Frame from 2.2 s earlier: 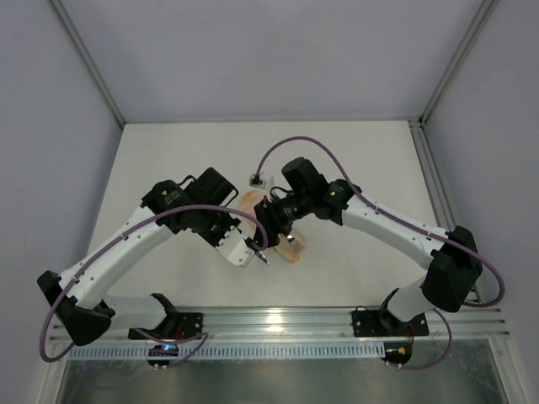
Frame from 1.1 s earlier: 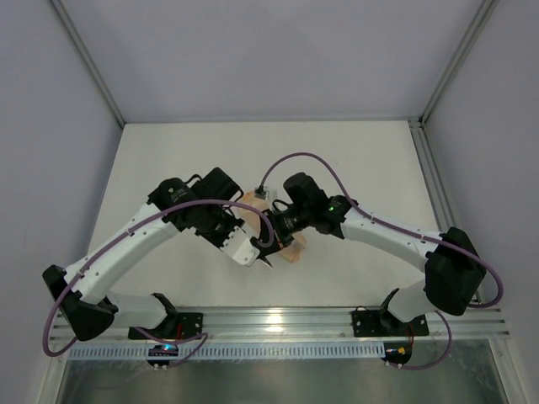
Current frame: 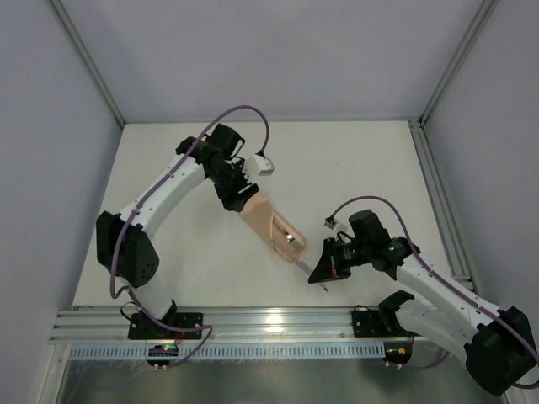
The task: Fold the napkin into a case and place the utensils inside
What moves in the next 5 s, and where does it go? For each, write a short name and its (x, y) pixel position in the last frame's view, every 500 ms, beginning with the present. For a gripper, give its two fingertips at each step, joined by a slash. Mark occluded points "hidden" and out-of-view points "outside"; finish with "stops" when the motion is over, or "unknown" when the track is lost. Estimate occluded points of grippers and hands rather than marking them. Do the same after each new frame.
pink-handled knife: (297, 263) (294, 258) (289, 252) (282, 244) (276, 236) (276, 236) (276, 237) (276, 236) (276, 235) stops
robot's left gripper: (236, 196)/(242, 210) (244, 192)/(255, 201) (248, 205)/(252, 208) (249, 208)/(251, 210) (249, 208)/(251, 209) (250, 209)/(252, 210) (250, 208)/(252, 210) (250, 208)/(252, 210) (250, 208)/(252, 210) (248, 207)/(252, 210) (246, 205)/(251, 209)
robot's right gripper: (309, 281)/(309, 281) (307, 276)/(307, 276) (301, 270)/(301, 270) (292, 262)/(292, 262) (286, 256)/(286, 256) (285, 253)/(294, 255) (297, 265)/(309, 264) (292, 272)/(298, 272) (293, 269)/(293, 269) (295, 266)/(297, 266) (296, 260)/(297, 260)

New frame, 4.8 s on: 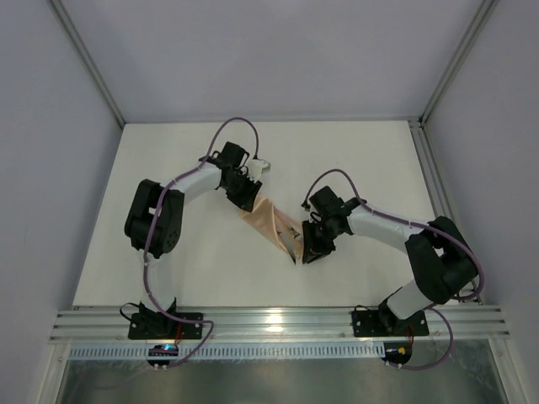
robot's left gripper: (247, 207)/(252, 211) (246, 204)/(251, 209) (245, 204)/(251, 209) (245, 204)/(251, 209) (244, 205)/(250, 209) (244, 204)/(249, 208) (240, 201)/(247, 206) stops
robot's right gripper: (303, 262)/(306, 261) (296, 269)/(296, 269) (294, 271)/(294, 271) (300, 264)/(300, 264) (299, 257)/(299, 257) (302, 261)/(302, 261) (317, 273)/(317, 273) (308, 266)/(308, 266) (307, 262)/(307, 262) (308, 261)/(308, 261) (304, 258)/(304, 258)

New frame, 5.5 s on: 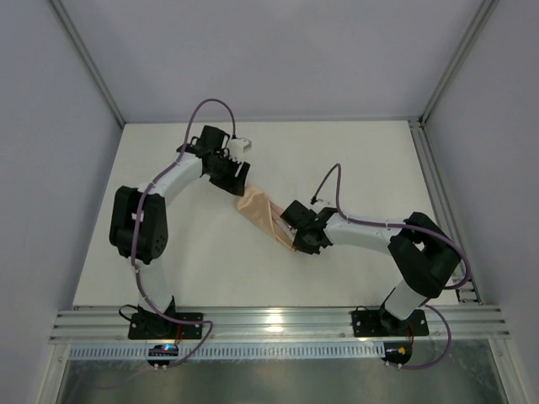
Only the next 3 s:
peach folded napkin: (267, 217) (267, 216) (267, 215) (255, 206) (201, 192) (179, 193) (176, 194)
pink-handled knife: (271, 220) (271, 219) (271, 219) (259, 209) (205, 192) (184, 191) (180, 192)
pink-handled fork: (271, 212) (271, 211) (271, 210) (259, 202) (204, 187) (181, 186) (178, 187)
robot's left gripper: (231, 188)/(244, 195) (234, 191)/(247, 198) (240, 196)/(242, 197) (230, 191)/(230, 191) (166, 191)/(166, 191) (138, 207)/(147, 203) (117, 210)/(143, 204)
robot's right gripper: (302, 249)/(302, 249) (302, 242)/(302, 242) (311, 248)/(311, 248) (321, 247)/(321, 247) (324, 244)/(324, 244) (325, 244)/(325, 244) (317, 231)/(335, 233)

